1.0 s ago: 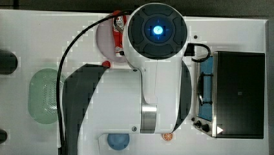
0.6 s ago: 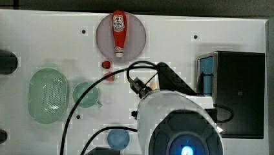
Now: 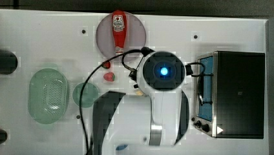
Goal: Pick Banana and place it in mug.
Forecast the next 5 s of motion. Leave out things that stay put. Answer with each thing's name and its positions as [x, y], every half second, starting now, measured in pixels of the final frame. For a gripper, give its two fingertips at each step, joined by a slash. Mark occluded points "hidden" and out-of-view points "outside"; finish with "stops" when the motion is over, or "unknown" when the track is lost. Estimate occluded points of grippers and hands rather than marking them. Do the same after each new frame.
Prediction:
yellow peeled banana: [147, 89] hidden hidden hidden hidden hidden hidden [100, 102] [82, 101] [77, 98] hidden
gripper: [162, 91]/[140, 79] [157, 86]/[137, 86] [150, 89]/[133, 93] [154, 94]/[139, 98] [149, 93]/[143, 95] [152, 89]/[144, 91] [161, 78]/[150, 80] [115, 90]/[106, 91] [75, 103]/[65, 102] [78, 95]/[70, 93] [100, 106]/[83, 101]

